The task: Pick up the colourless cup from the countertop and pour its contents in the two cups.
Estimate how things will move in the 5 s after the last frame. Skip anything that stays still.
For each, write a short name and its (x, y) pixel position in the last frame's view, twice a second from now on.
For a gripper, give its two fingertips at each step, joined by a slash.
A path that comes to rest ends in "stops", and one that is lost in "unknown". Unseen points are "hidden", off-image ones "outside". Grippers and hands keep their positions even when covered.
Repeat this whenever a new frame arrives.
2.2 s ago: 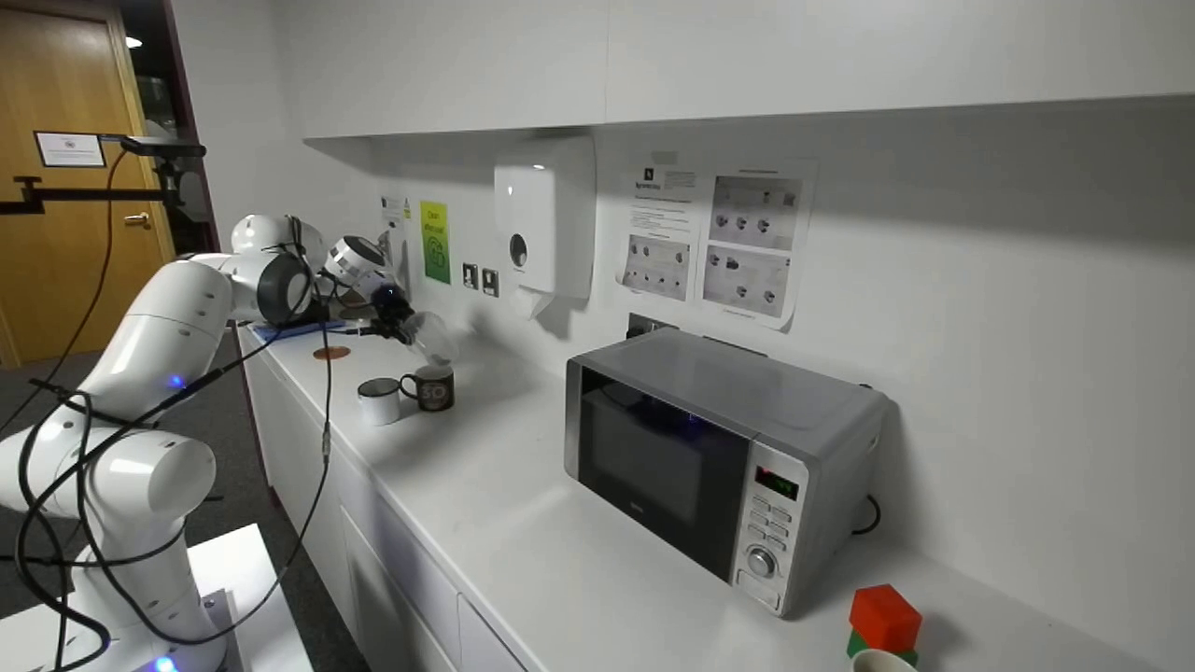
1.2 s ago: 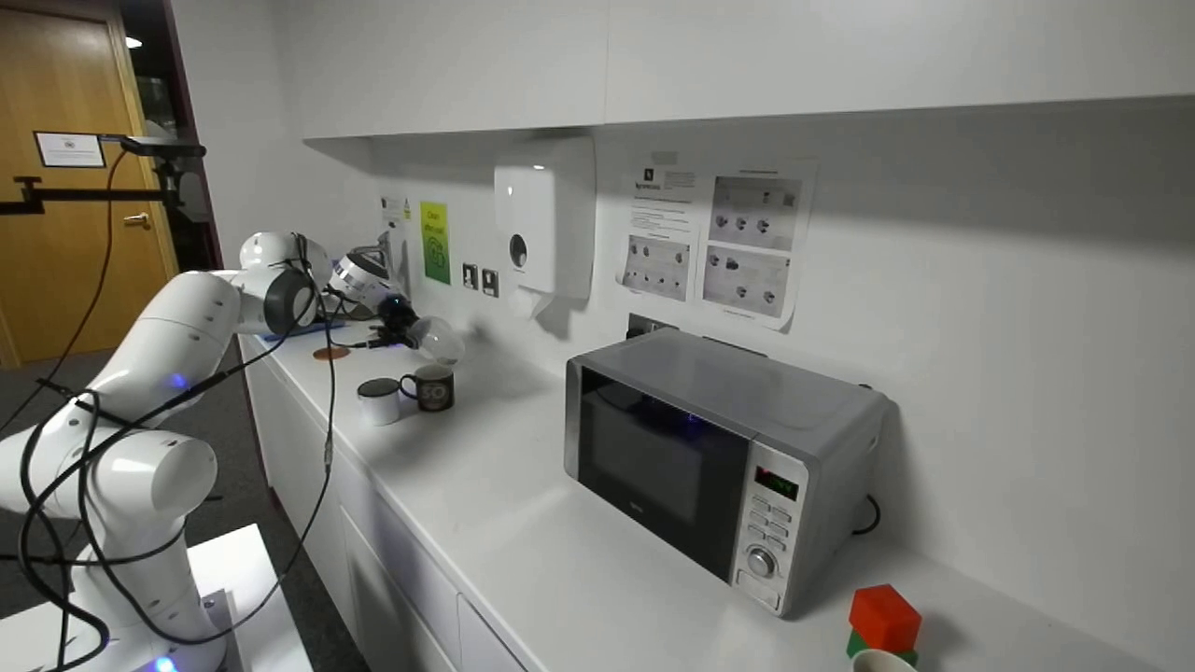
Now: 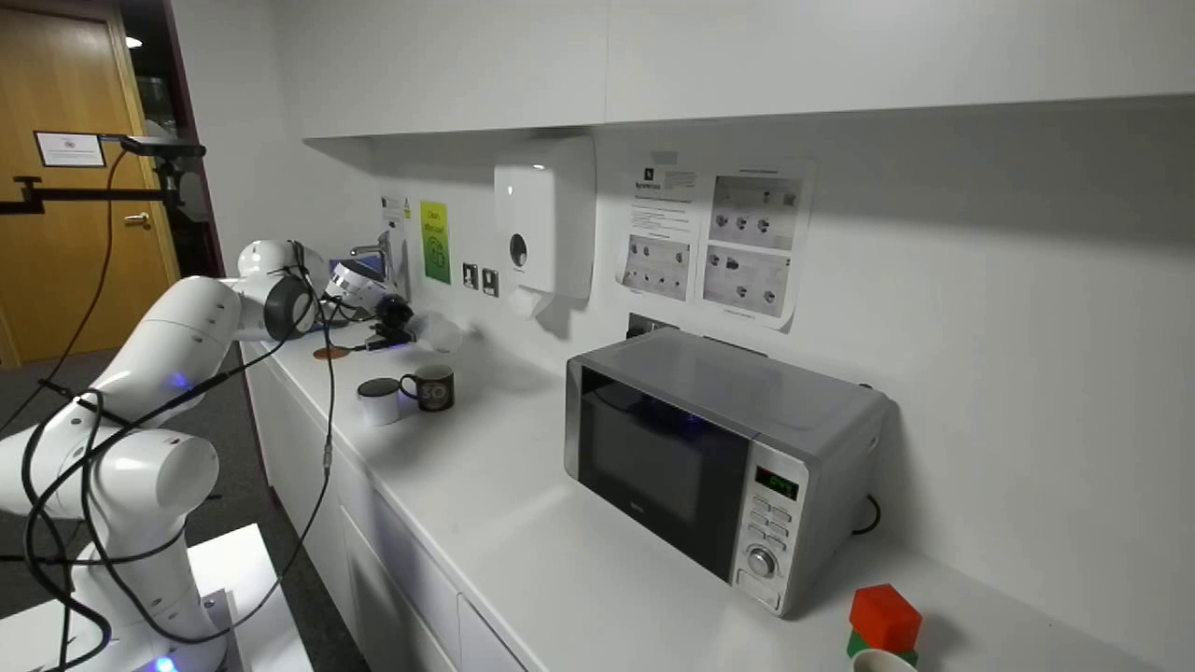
clear plastic cup: (435, 332) (435, 332) (435, 332) (435, 332) (435, 329) (431, 321) (430, 324) (424, 325) (413, 327) (399, 331) (385, 335)
gripper: (414, 339)/(416, 339) (415, 339)/(417, 338) (415, 339)/(417, 338) (415, 339)/(417, 338) (413, 336)/(415, 335) (409, 325)/(412, 325) (409, 325)/(412, 325) (404, 324)/(407, 324) (393, 324)/(396, 324) (379, 330)/(381, 330) (365, 331)/(368, 331)

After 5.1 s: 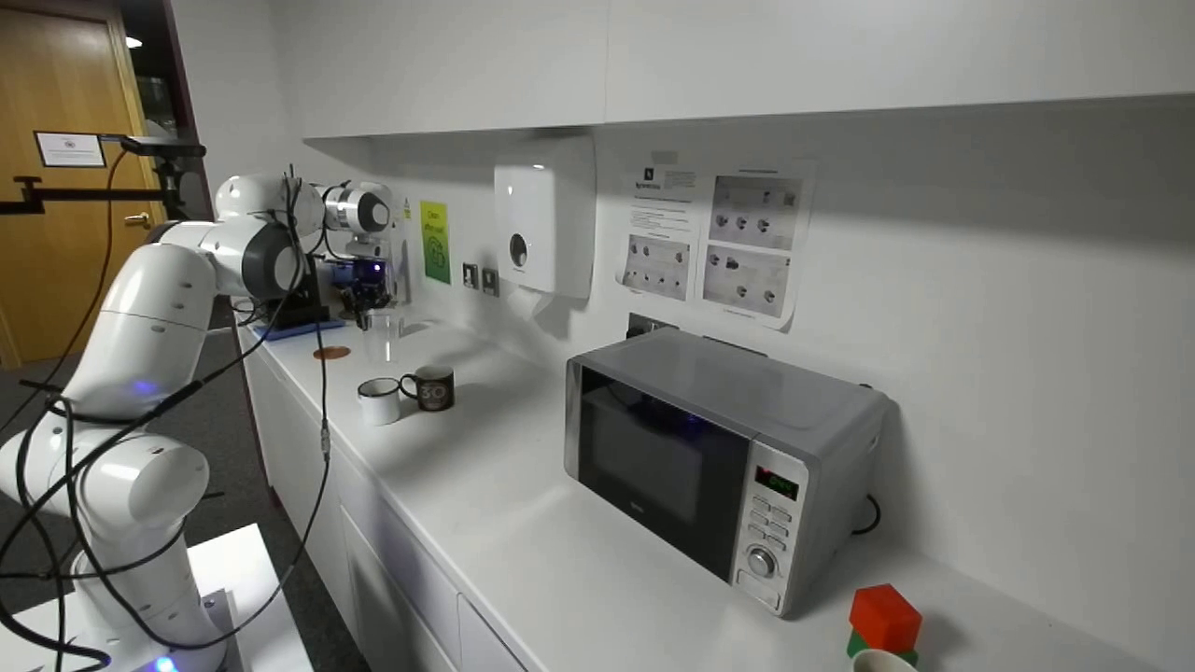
clear plastic cup: (383, 336) (377, 342) (373, 349) (370, 357) (374, 356) (380, 354) stops
gripper: (364, 331)/(366, 331) (361, 336)/(363, 336) (362, 345)/(364, 345) (357, 353)/(359, 353) (357, 352)/(359, 352) (371, 351)/(373, 350) (373, 352)/(375, 351) (373, 356)/(374, 355) (374, 361)/(376, 361) (371, 364)/(382, 358) (363, 354)/(384, 343)

